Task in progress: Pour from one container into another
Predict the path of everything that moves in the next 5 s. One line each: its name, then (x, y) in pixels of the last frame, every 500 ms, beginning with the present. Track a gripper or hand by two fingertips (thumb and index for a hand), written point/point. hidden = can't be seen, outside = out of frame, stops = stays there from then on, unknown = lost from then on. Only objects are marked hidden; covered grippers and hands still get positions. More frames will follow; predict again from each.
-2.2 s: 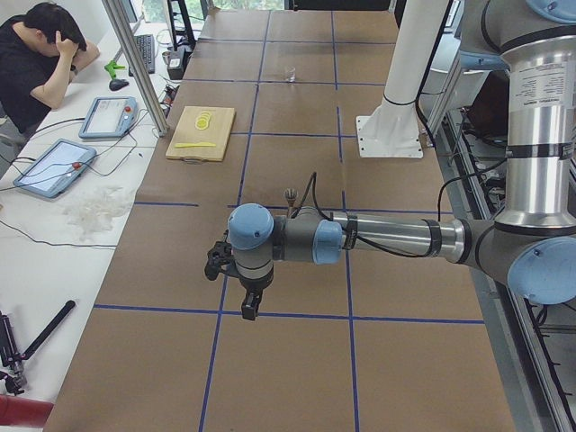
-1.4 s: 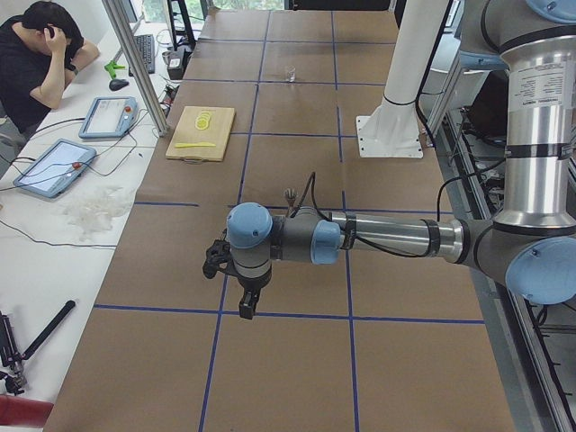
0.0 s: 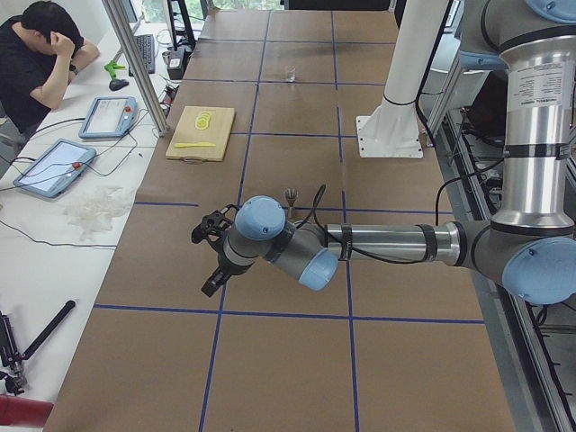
hand on the left: (51, 33)/(58, 32) (56, 36)/(64, 35) (61, 38)/(71, 38) (64, 39)/(74, 39) (66, 38)/(75, 38) (66, 38)/(74, 38) (66, 39)/(74, 39) (64, 38)/(71, 38) stops
robot's left gripper: (207, 288)/(231, 265) (197, 265)/(223, 244) (208, 227)/(232, 208) (228, 200)/(246, 180) (246, 189)/(262, 168) (259, 189)/(271, 168) (279, 199)/(288, 178) (288, 198)/(295, 179) (289, 203)/(296, 184) (289, 207)/(295, 188) (289, 211)/(295, 193)

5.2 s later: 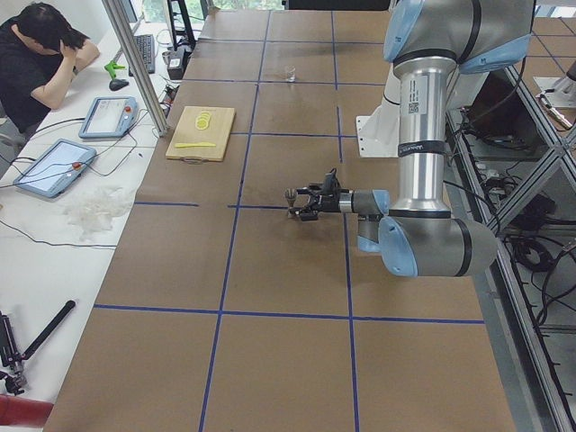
steel jigger: (291, 203) (291, 203) (291, 203) (291, 203) (291, 203) (291, 204) (290, 204) (288, 196) (285, 183) (279, 161) (268, 129)
hand on the left: (61, 41)/(70, 43) (63, 38)/(70, 38) (64, 36)/(70, 35) (62, 35)/(69, 33) (60, 35)/(68, 32) (58, 34)/(67, 31) (56, 34)/(66, 31) (57, 33)/(65, 32) stops
robot's left gripper: (289, 212)/(295, 194) (290, 214)/(296, 197) (290, 213)/(296, 198) (289, 211)/(294, 199) (285, 212)/(290, 200) (285, 212)/(289, 201) (285, 208)/(287, 204) (286, 202)/(288, 198) (283, 186)/(286, 184) (272, 159)/(277, 157) (264, 125)/(269, 124)

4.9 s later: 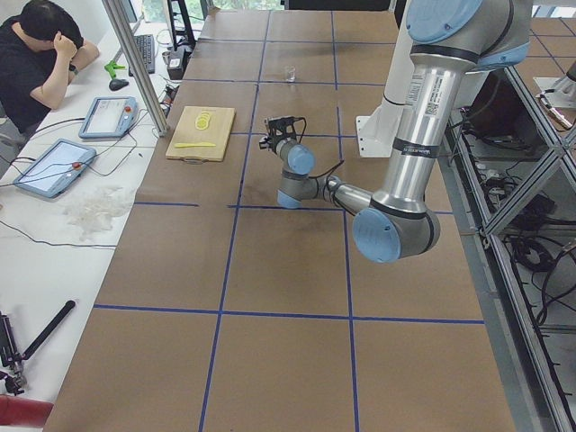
steel jigger: (269, 132) (266, 121) (264, 109) (261, 97) stops
hand on the left: (58, 33)/(64, 35) (53, 32)/(62, 32) (49, 30)/(59, 30) (45, 29)/(57, 27) (40, 30)/(48, 27) (34, 31)/(39, 26) (31, 32)/(35, 26) (48, 32)/(59, 28) (47, 35)/(56, 32) (45, 38)/(53, 35) (50, 46)/(56, 42)
robot's left gripper: (266, 132)/(271, 131) (260, 111)/(264, 110) (264, 103)/(269, 102) (262, 103)/(267, 104) (261, 105)/(265, 106) (260, 106)/(265, 106) stops
robot's right gripper: (281, 7)/outside (281, 7)/outside (279, 6)/outside (279, 5)/outside (281, 11)/(281, 6) (286, 33)/(289, 26) (288, 51)/(292, 43) (291, 61)/(295, 53) (292, 69)/(296, 60) (293, 74)/(296, 64) (293, 77)/(297, 67)

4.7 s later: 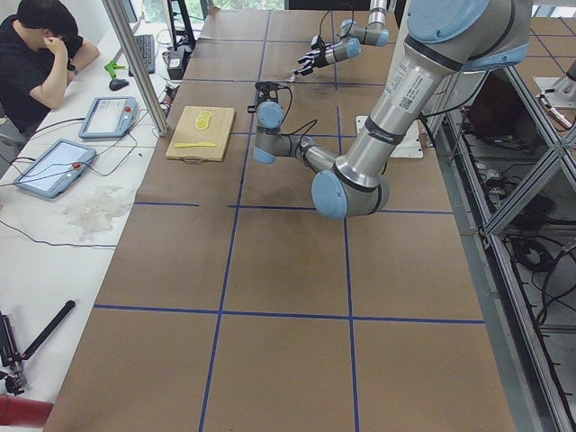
hand on the left: (45, 40)/(51, 37) (55, 52)/(61, 47) (65, 63)/(69, 55) (68, 58)/(74, 47) (68, 47)/(72, 36) (68, 39)/(70, 28) outside outside outside (72, 38)/(74, 29) outside
hand on the right: outside outside (68, 59)/(64, 65) (71, 53)/(67, 59) (72, 43)/(68, 41) (70, 31)/(67, 24) (64, 19)/(66, 9) (66, 22)/(67, 14) (69, 28)/(68, 22) (69, 29)/(68, 22) (65, 22)/(65, 14)
robot's right gripper: (293, 76)/(297, 65) (293, 78)/(297, 68) (292, 81)/(296, 71) (291, 80)/(295, 70) (287, 77)/(292, 67) (285, 77)/(290, 67) (285, 78)/(290, 68) (286, 78)/(290, 69) (286, 78)/(289, 69) (285, 77)/(287, 71) (280, 74)/(282, 68)

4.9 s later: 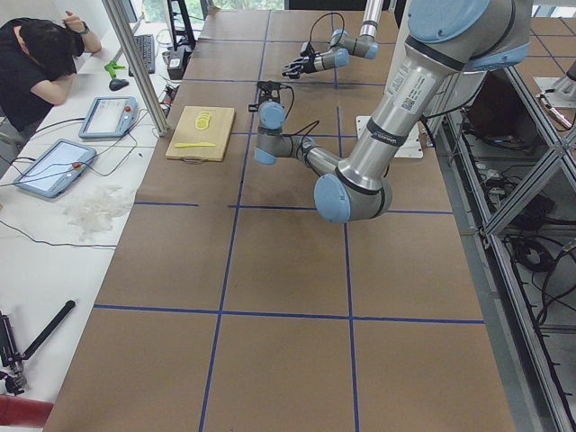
small clear glass cup: (285, 72) (278, 68) (272, 64) (264, 64) (260, 65) (257, 65) (258, 65) (260, 66) (261, 68) (263, 71) (264, 73)
hand on the right: (65, 22)/(66, 13) (66, 24)/(64, 17) (66, 27)/(62, 21) (65, 25)/(61, 19) (65, 24)/(61, 18) (65, 23)/(60, 17) (57, 22)/(51, 17) (51, 21)/(44, 16) stops
robot's right gripper: (281, 75)/(284, 70) (275, 70)/(275, 63) (267, 68)/(267, 61) (260, 70)/(258, 62) (255, 70)/(253, 62) (253, 71)/(251, 61) (253, 70)/(252, 60) (256, 72)/(254, 63) (259, 75)/(256, 65) (262, 78)/(259, 67) (260, 81)/(258, 70)

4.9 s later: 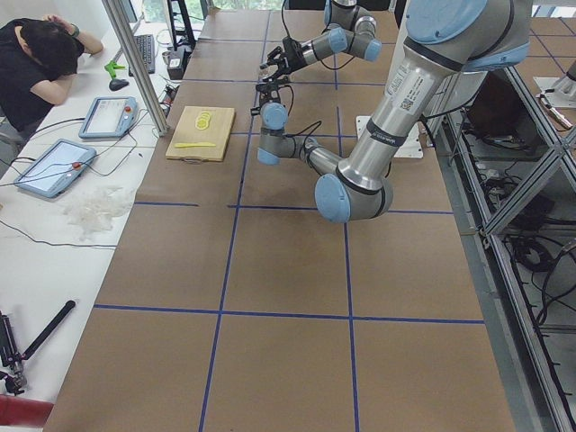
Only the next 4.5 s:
hand on the right: (52, 22)/(44, 16) (54, 21)/(46, 15) (56, 20)/(48, 14) (59, 22)/(52, 16) (65, 26)/(58, 20) stops

